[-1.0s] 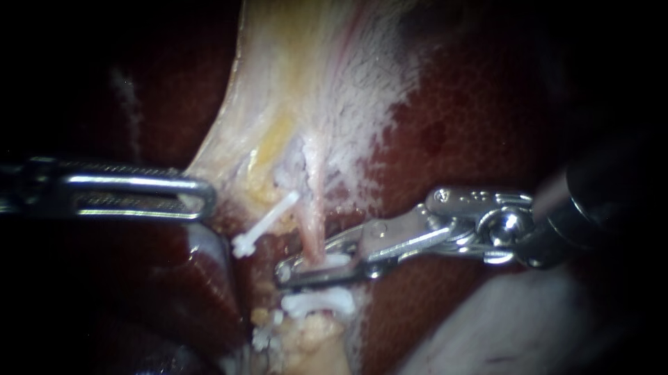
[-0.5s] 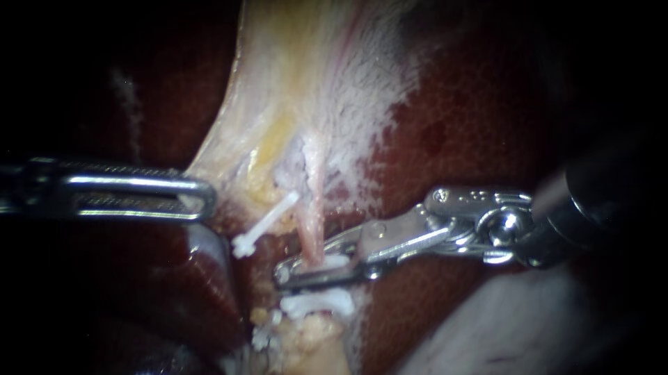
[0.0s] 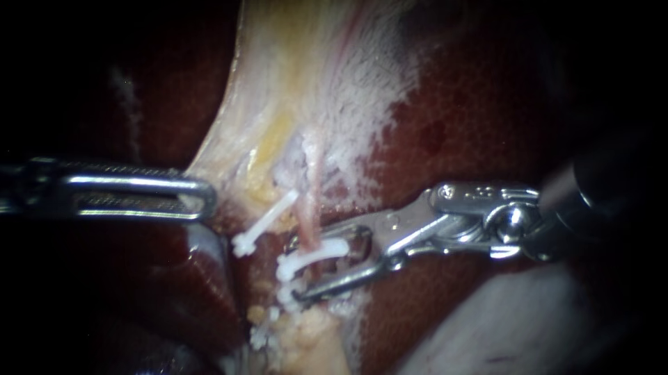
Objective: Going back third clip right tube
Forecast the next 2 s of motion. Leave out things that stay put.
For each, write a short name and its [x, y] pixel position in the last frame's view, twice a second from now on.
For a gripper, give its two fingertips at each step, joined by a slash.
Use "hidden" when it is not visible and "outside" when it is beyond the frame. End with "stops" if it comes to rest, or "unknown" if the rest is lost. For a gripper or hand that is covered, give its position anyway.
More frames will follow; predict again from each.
left gripper: [212, 191]/[210, 207] [212, 192]/[210, 208] [212, 192]/[210, 208] [226, 196]/[223, 212] [240, 200]/[237, 215]
right gripper: [291, 243]/[295, 297] [329, 217]/[318, 280] [380, 189]/[385, 261] [386, 192]/[392, 265] [392, 195]/[398, 269]

